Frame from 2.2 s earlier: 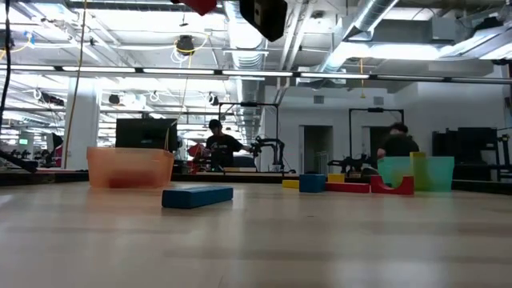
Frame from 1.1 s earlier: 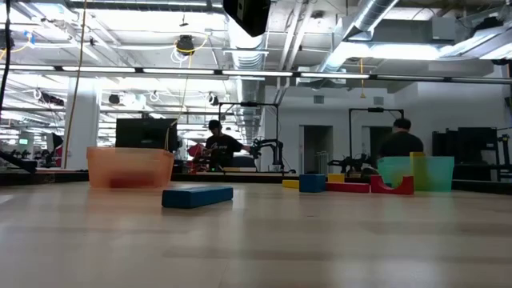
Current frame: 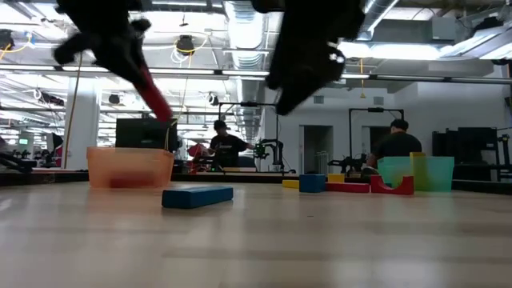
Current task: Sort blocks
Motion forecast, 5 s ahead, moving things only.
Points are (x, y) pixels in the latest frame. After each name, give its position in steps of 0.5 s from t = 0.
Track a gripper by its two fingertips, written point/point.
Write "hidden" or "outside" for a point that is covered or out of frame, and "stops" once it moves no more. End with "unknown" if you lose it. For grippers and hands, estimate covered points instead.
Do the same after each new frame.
long red block: (152, 94) (140, 125) (156, 150) (155, 150) (156, 151) (156, 152) (145, 170) (142, 174) stops
robot's left gripper: (152, 84)/(149, 86) (142, 114)/(141, 116) (142, 118)/(140, 122) (142, 115)/(141, 120) (157, 109)/(153, 115) (162, 129)/(150, 135) (156, 147)/(149, 150) (169, 115)/(168, 116) (173, 52)/(169, 50) (156, 1)/outside (157, 103)/(146, 102)
robot's right gripper: (267, 85)/(278, 111) (360, 99)/(363, 110) (391, 78)/(391, 91) (403, 95)/(410, 95) (392, 104)/(405, 98) (391, 105)/(403, 98) (391, 102)/(403, 96) (403, 103)/(415, 90) (362, 139)/(373, 125) (351, 152)/(361, 151) (347, 168)/(355, 167)

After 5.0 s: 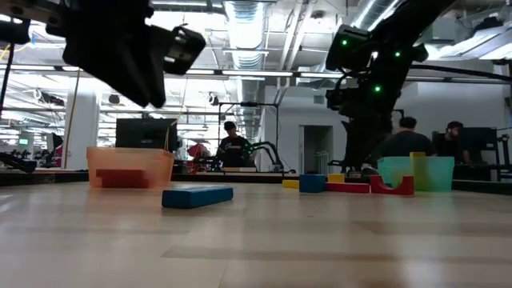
long red block: (346, 187) (346, 187) (344, 187) (343, 187) (342, 187) (342, 187) (334, 157) (321, 108) (312, 65) (311, 31) (290, 9)
robot's left gripper: (157, 103)/(146, 102) (151, 98)/(103, 86) (142, 74)/(79, 56) (144, 55)/(76, 34) (145, 53)/(77, 31) (150, 56)/(84, 38) (166, 54)/(106, 45) (229, 72)/(212, 82) (213, 32)/(200, 40) outside outside
robot's right gripper: (347, 168)/(355, 167) (344, 167)/(352, 168) (347, 174)/(355, 175) (347, 183)/(355, 184) (348, 201)/(356, 197) (346, 196)/(350, 195) (346, 165)/(351, 166) (331, 103)/(334, 109) (326, 77)/(324, 89) (329, 21)/(323, 40) outside/(295, 22)

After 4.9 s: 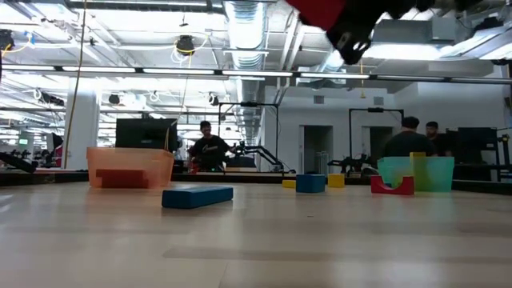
long red block: (310, 4) (243, 7) (219, 5) (214, 9) (210, 11) (168, 59) (150, 91) (139, 120) (130, 142) (129, 157) (130, 170)
robot's left gripper: outside outside outside outside outside (174, 46)/(168, 49) (141, 94)/(139, 96) (140, 131)/(139, 134) (141, 132)/(140, 136) (142, 133)/(139, 140) (160, 117)/(157, 125)
robot's right gripper: outside/(307, 14) outside/(237, 8) outside/(216, 13) outside/(217, 19) (222, 1)/(218, 24) (249, 32)/(243, 72) (332, 63)/(310, 101) (385, 58)/(348, 103) (398, 77)/(360, 116) (479, 69)/(432, 113) outside

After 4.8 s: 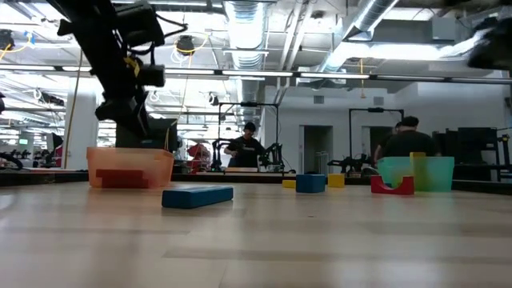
yellow cylinder block: hidden hidden hidden hidden hidden (453, 106) (341, 46) (309, 41) (311, 61) (362, 112) (385, 129)
robot's left gripper: (147, 128)/(144, 137) (180, 93)/(177, 101) (186, 78)/(180, 85) (184, 70)/(176, 77) (180, 62)/(170, 69) (193, 25)/(179, 26) (245, 16)/(235, 5) (278, 52)/(272, 42) (300, 58)/(297, 50) (274, 78)/(264, 74) (231, 118)/(207, 117)
robot's right gripper: outside outside outside outside outside (429, 74)/(421, 84) (331, 24)/(329, 34) (305, 38)/(304, 45) (304, 48)/(304, 54) (363, 111)/(367, 108) (382, 127)/(388, 122)

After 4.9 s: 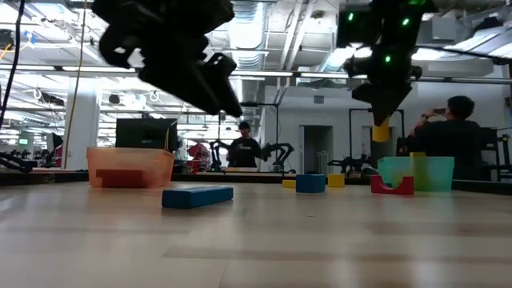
yellow cylinder block: (381, 126) (403, 139) (413, 146) (412, 147) (413, 161) (416, 164) stops
long blue block: (198, 197) (198, 197) (198, 197) (202, 197) (213, 197) (207, 196) (200, 195) (188, 193) (181, 193) (169, 193) (157, 193)
robot's left gripper: (238, 113)/(216, 110) (227, 109)/(194, 107) (215, 135)/(197, 135) (202, 176)/(198, 177) (212, 189)/(211, 191) (213, 159)/(213, 157) (205, 192)/(208, 196) (182, 199)/(167, 214) (180, 192)/(163, 207) (182, 173)/(165, 185) (158, 198)/(144, 204)
robot's right gripper: (378, 125)/(384, 120) (403, 139)/(410, 135) (410, 145)/(417, 141) (409, 145)/(417, 142) (405, 146)/(415, 142) (403, 145)/(418, 139) (397, 144)/(411, 136) (391, 142)/(403, 135) (387, 141)/(398, 134) (383, 140)/(394, 133) (380, 139)/(391, 132)

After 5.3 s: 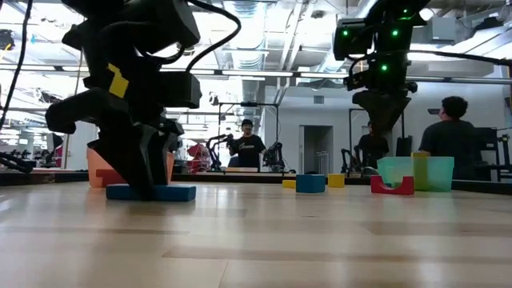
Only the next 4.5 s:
long blue block: (150, 193) (117, 105) (97, 53) hidden hidden hidden hidden hidden hidden hidden
robot's left gripper: (151, 199)/(141, 202) (160, 108)/(148, 104) (69, 54)/(46, 41) outside outside outside outside outside outside outside
robot's right gripper: (378, 138)/(389, 132) (360, 132)/(370, 128) (303, 88)/(313, 97) (265, 48)/(274, 67) (256, 96)/(269, 107) (270, 118)/(284, 124) (290, 137)/(305, 139) (310, 156)/(326, 158) (310, 157)/(325, 157) (296, 185)/(311, 185)

